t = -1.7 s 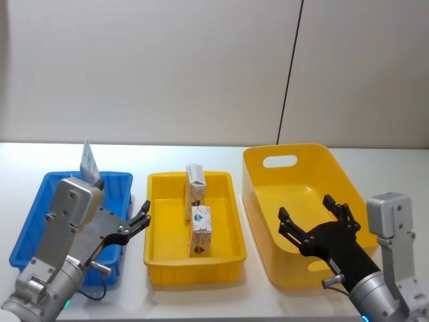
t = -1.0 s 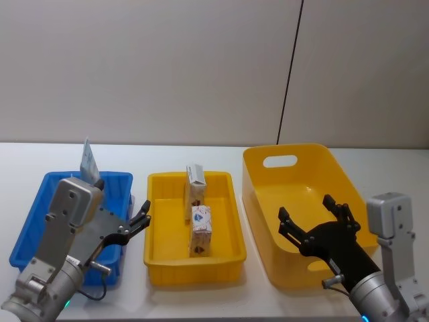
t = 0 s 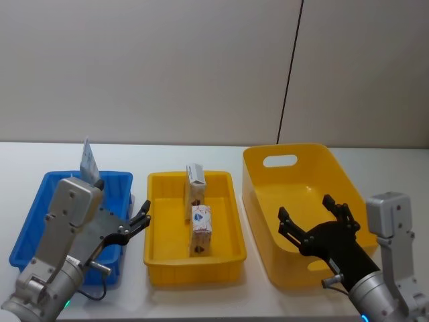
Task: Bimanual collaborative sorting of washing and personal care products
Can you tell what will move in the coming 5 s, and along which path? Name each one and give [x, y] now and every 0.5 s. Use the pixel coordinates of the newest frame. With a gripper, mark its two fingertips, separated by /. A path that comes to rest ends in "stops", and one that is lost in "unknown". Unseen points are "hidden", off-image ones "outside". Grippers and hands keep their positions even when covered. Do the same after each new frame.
small white carton with red floral pattern: [200, 231] [200, 231] [200, 231] [200, 231] [200, 231] [200, 231] [200, 231] [200, 231] [197, 232] [197, 223] [208, 193]
robot's right gripper: [281, 210]/[324, 197] [265, 211]/[307, 198] [240, 209]/[282, 198] [223, 211]/[265, 203] [204, 213]/[245, 208] [195, 219]/[234, 215] [185, 220]/[223, 214] [178, 220]/[210, 215] [185, 228]/[200, 226] [186, 217]/[201, 216] [195, 183]/[210, 180]

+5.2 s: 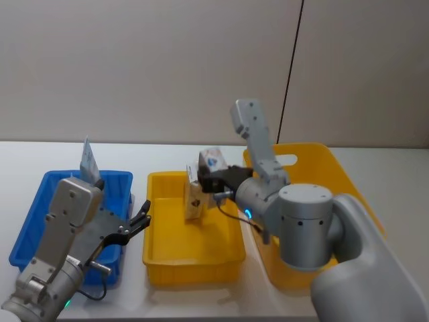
small white carton with red floral pattern: [214, 178] [257, 146] [298, 151] [301, 204] [311, 230] [314, 233] stops
blue and white tube with red logo: [79, 221] [79, 221] [79, 221] [79, 221] [79, 221] [79, 221] [79, 221] [79, 221] [79, 221] [75, 219] [72, 212]
robot's left gripper: [104, 183]/[147, 204] [104, 183]/[147, 204] [104, 183]/[147, 204] [104, 183]/[147, 204] [104, 183]/[147, 204] [97, 182]/[141, 202] [72, 181]/[117, 196] [52, 189]/[98, 199] [48, 199]/[91, 205] [62, 204]/[86, 206] [62, 203]/[81, 204]
robot's right gripper: [203, 167]/[218, 164] [248, 134]/[264, 131] [288, 140]/[305, 137] [295, 152]/[320, 147] [287, 158]/[330, 147] [291, 170]/[334, 153] [291, 176]/[335, 157] [289, 177]/[334, 156] [288, 174]/[333, 154] [288, 171]/[333, 151] [287, 168]/[333, 148]

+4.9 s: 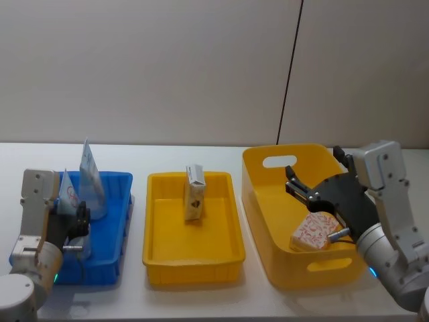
blue and white tube with red logo: [73, 217] [70, 191] [75, 150] [101, 118] [141, 113] [169, 119] [177, 123] [178, 123] [179, 124] [188, 122] [198, 120]
robot's left gripper: [63, 204]/[82, 205] [61, 178]/[77, 180] [64, 128]/[78, 130] [92, 93]/[105, 96] [140, 88]/[152, 93] [172, 96]/[184, 102] [180, 98]/[192, 105] [183, 99]/[194, 106] [183, 99]/[195, 106] [179, 96]/[202, 108] [171, 92]/[211, 114]
robot's right gripper: [288, 169]/[334, 149] [282, 167]/[327, 147] [270, 167]/[315, 146] [246, 174]/[287, 150] [225, 180]/[262, 152] [211, 179]/[246, 149] [197, 171]/[230, 139] [184, 160]/[213, 133] [175, 147]/[191, 133] [173, 141]/[179, 136] [185, 135]/[189, 132]

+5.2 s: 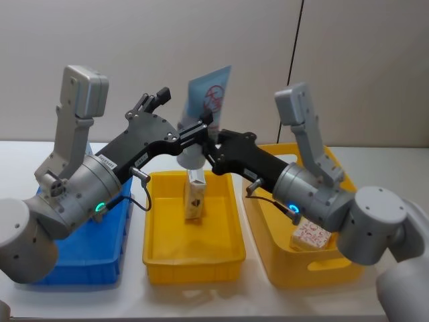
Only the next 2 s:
blue and white tube with red logo: [202, 119] [244, 121] [284, 150] [281, 221] [279, 221]
robot's right gripper: [197, 132]/[202, 130] [239, 134]/[244, 132] [289, 149]/[296, 146] [308, 163]/[336, 154] [311, 169]/[352, 156]

